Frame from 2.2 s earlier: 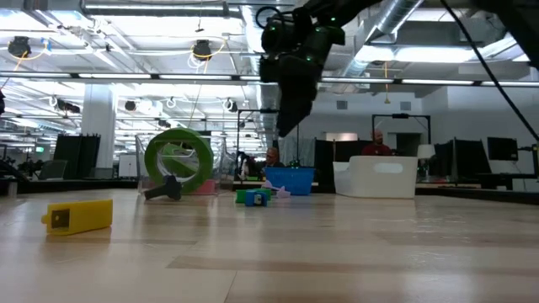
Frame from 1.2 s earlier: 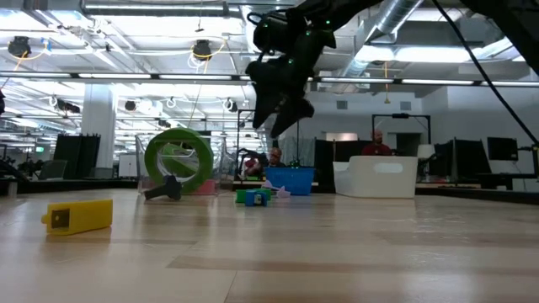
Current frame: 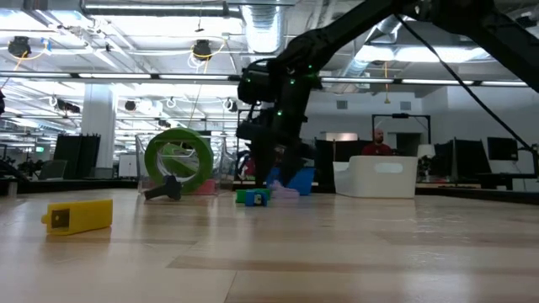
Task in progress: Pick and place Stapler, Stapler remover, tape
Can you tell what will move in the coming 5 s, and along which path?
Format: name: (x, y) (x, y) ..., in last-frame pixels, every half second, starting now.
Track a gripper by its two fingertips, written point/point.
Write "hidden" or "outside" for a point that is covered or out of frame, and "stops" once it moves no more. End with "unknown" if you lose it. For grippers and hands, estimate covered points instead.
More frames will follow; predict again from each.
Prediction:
robot's right gripper: (259, 186)/(279, 189) (268, 188)/(285, 189) (273, 173)/(286, 175) (289, 188)/(297, 188) (292, 189)/(296, 189) (293, 189)/(295, 189) (292, 182)/(293, 182) (291, 181)/(293, 181) (283, 176)/(288, 177) stops

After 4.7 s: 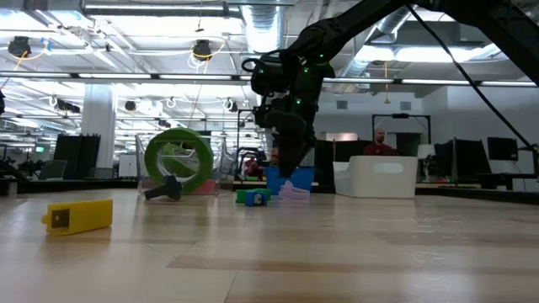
light purple staple remover: (293, 192) (293, 192) (293, 192) (294, 188) (296, 177) (299, 166) (307, 122) (324, 116) (345, 129) (360, 154) hidden
robot's right gripper: (282, 176)/(285, 177) (285, 179)/(290, 181) (285, 182)/(288, 182) (287, 184)/(289, 184) (288, 184)/(288, 184) (293, 167)/(293, 167) (304, 110)/(304, 110) (321, 107)/(321, 107) (342, 119)/(342, 119) (359, 151)/(359, 151) (368, 163)/(368, 163)

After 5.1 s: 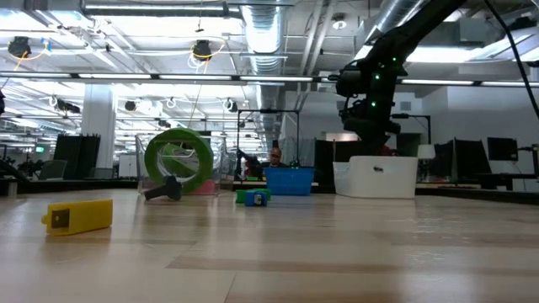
robot's right gripper: (367, 163)/(367, 163) (360, 162)/(364, 161) (348, 142)/(354, 141) (303, 81)/(306, 86) (289, 75)/(289, 80) (319, 90)/(318, 90) (369, 113)/(369, 113) (404, 112)/(404, 112) (417, 109)/(417, 109) (431, 113)/(431, 113) (430, 90)/(430, 90)

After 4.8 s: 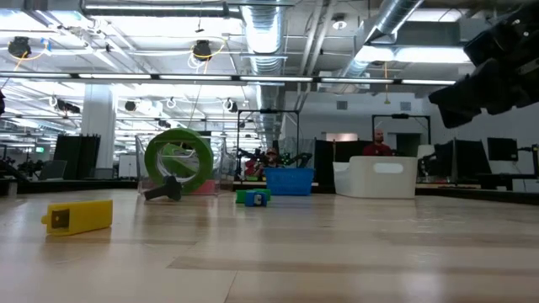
robot's right gripper: (431, 99)/(431, 99) (427, 80)/(427, 80) (428, 72)/(428, 72) stops

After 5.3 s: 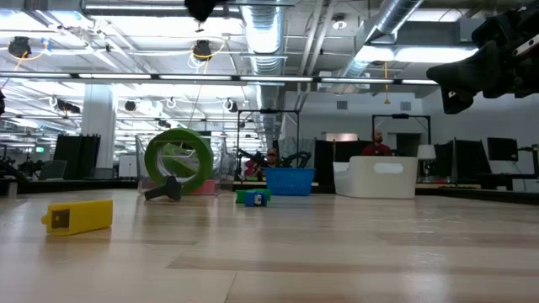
dark gray staple remover: (165, 189) (165, 189) (165, 189) (165, 189) (165, 189) (165, 189) (167, 190) (169, 190) (177, 185) (190, 177) (240, 125)
robot's left gripper: outside (211, 99)/(198, 79) (181, 141)/(169, 139) (171, 160)/(164, 164) (174, 177)/(169, 184) (174, 179)/(171, 183) (174, 186)/(174, 190) (175, 187)/(175, 188) (175, 186)/(175, 187) (194, 169)/(194, 169) (241, 118)/(241, 118)

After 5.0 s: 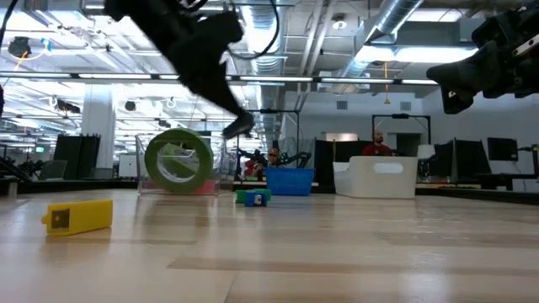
dark gray staple remover: (240, 125) (280, 65) (294, 21) (294, 3) (315, 2) hidden hidden hidden hidden hidden (352, 25)
robot's left gripper: (241, 118)/(241, 118) (280, 56)/(280, 56) (293, 11)/(293, 11) outside outside outside outside outside outside outside (349, 14)/(349, 14)

